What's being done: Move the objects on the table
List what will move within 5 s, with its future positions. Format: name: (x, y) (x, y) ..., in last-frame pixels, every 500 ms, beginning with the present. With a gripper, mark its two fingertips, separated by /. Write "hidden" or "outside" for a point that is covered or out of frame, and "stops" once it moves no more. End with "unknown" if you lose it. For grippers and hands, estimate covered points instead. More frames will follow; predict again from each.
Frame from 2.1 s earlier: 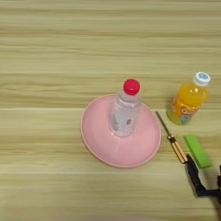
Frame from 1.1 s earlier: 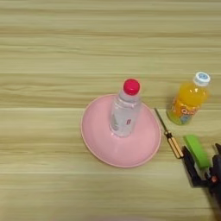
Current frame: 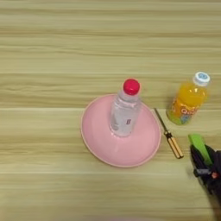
green rectangular block: (201, 149) (202, 146) (208, 140) (213, 136) (212, 133) (212, 131) stops
black robot gripper: (192, 145)/(203, 144) (192, 142)/(203, 141) (199, 136)/(211, 136) (204, 131)/(216, 131) (204, 128)/(216, 128) (204, 126)/(216, 126) (200, 125)/(218, 126) (193, 125)/(219, 126) (193, 128)/(219, 129) (193, 132)/(219, 133) (193, 136)/(219, 136)

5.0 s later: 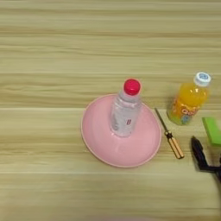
black robot gripper: (193, 136)/(219, 136) (195, 138)/(219, 138) (192, 136)/(219, 136) (178, 137)/(214, 133) (166, 142)/(203, 133) (163, 150)/(199, 140) (160, 152)/(193, 143) (160, 149)/(193, 141) (160, 146)/(192, 138) (163, 144)/(188, 138) (167, 142)/(183, 138)

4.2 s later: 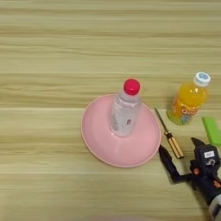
yellow and black screwdriver: (169, 134) (170, 134) (171, 134) (172, 133) (172, 134) (173, 133) (174, 117) (188, 99) (219, 90) hidden hidden
black robot gripper: (160, 145)/(192, 137) (164, 143)/(186, 138) (169, 141)/(180, 138) (171, 140)/(178, 138) (171, 141)/(179, 139) (172, 140)/(180, 137) (173, 126)/(182, 124) (186, 111)/(196, 107) (215, 99)/(219, 97) outside outside

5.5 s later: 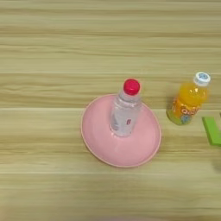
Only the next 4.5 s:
green rectangular block: (212, 131) (212, 131) (212, 131) (211, 131) (209, 130) stops
black robot gripper: outside outside outside (219, 143)/(219, 145) (216, 142)/(219, 143) (215, 135)/(219, 137) (205, 130)/(219, 131) (194, 130)/(219, 130) (188, 131)/(219, 131) (183, 134)/(218, 133)

